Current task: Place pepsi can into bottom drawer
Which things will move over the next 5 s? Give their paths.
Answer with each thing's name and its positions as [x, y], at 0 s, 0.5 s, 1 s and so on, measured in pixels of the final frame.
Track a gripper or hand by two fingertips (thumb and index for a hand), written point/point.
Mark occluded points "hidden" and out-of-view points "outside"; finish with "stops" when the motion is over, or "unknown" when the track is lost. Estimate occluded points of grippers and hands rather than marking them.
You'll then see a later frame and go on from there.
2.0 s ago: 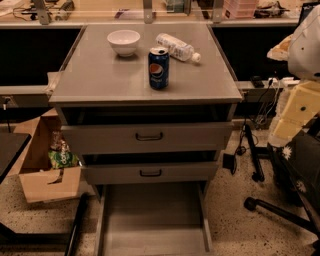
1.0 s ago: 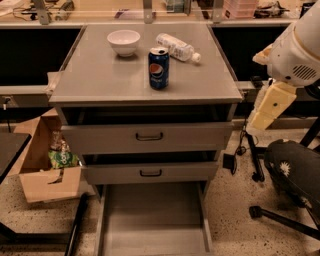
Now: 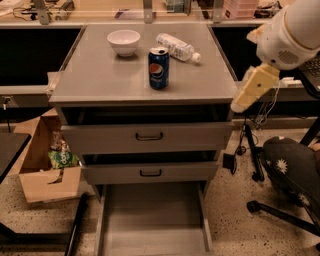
blue pepsi can: [158, 68] [158, 68] [158, 68] [158, 68] [158, 68] [158, 68] [158, 68] [158, 68] [157, 69] [155, 68] [152, 65]
robot gripper: [235, 108]/[248, 37] [217, 82]/[234, 16] [197, 66]/[216, 8] [191, 70]/[209, 16] [185, 74]/[202, 24] [177, 76]/[194, 30] [168, 74]/[186, 32] [160, 72]/[176, 33] [152, 72]/[163, 42] [146, 70]/[154, 46] [144, 62]/[153, 42]
human hand: [318, 143]/[310, 147] [298, 136]/[286, 138] [280, 140]/[266, 144] [283, 135]/[270, 139] [286, 130]/[275, 133] [288, 127]/[278, 130] [290, 127]/[278, 130] [314, 138]/[302, 141] outside outside outside

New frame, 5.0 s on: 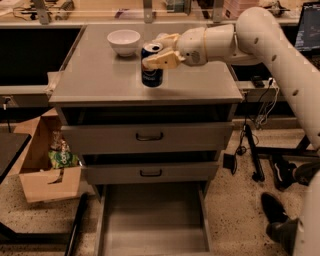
blue pepsi can: [152, 65] [152, 57] [142, 69] [131, 98] [130, 129] [134, 139] [138, 149] [145, 168] [147, 178] [149, 190] [152, 205]
robot gripper: [144, 62]/[153, 42] [144, 55]/[153, 33] [135, 69]/[139, 44] [125, 103]/[127, 75] [124, 134]/[125, 106] [128, 144]/[129, 118] [131, 154]/[133, 129] [139, 173]/[141, 150] [141, 183]/[142, 160] [142, 194]/[144, 173] [145, 209]/[148, 189]

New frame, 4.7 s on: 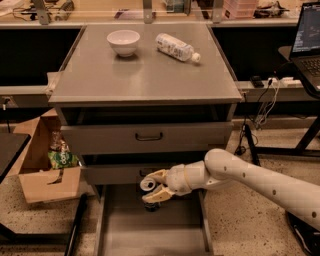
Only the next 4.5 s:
blue pepsi can: [150, 195] [153, 211] [152, 217] [151, 217] [150, 217] [147, 219] [147, 221] [147, 223] stops
robot gripper: [143, 199]/[146, 178] [146, 214]/[149, 194] [146, 220]/[149, 200] [145, 221]/[148, 201] [144, 221]/[146, 202] [142, 223]/[145, 205] [142, 225]/[145, 207] [142, 227]/[145, 209] stops

